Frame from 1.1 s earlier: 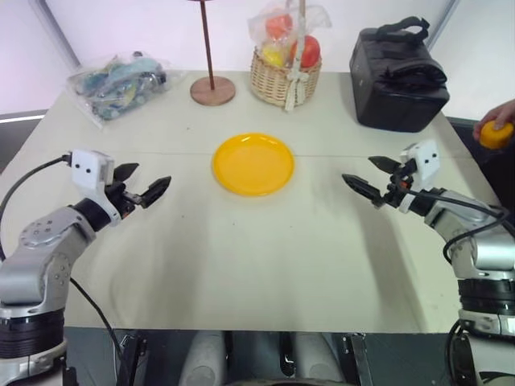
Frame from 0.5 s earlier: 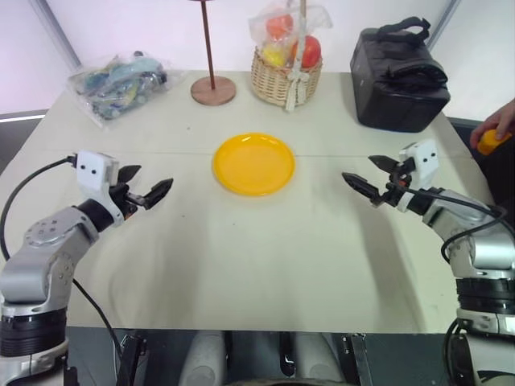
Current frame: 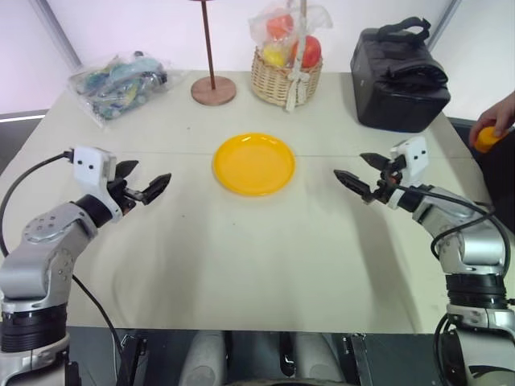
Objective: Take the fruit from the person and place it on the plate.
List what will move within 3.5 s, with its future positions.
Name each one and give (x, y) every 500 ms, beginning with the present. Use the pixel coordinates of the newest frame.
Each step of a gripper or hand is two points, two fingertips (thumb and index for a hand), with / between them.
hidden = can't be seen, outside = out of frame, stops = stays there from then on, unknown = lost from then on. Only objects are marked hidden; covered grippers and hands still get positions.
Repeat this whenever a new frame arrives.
orange toy fruit: (488, 138) (439, 84) (358, 90) (334, 107) (330, 116) (329, 120) (312, 127) (255, 145)
left gripper: (171, 174)/(138, 161) (171, 174)/(138, 161) (187, 168)/(159, 149) (206, 161)/(184, 135) (219, 161)/(200, 132) (218, 163)/(198, 135) (214, 160)/(192, 133) (191, 181)/(167, 157)
right gripper: (334, 170)/(360, 154) (330, 169)/(356, 154) (335, 160)/(362, 147) (340, 149)/(369, 140) (330, 126)/(363, 121) (311, 115)/(344, 110) (299, 121)/(326, 115) (242, 142)/(265, 133)
person's hand: (497, 134)/(472, 145) (452, 72)/(404, 82) (370, 79)/(330, 85) (343, 97)/(304, 104) (338, 105)/(296, 115) (369, 119)/(338, 128) (430, 150)/(435, 156) (484, 168)/(472, 162)

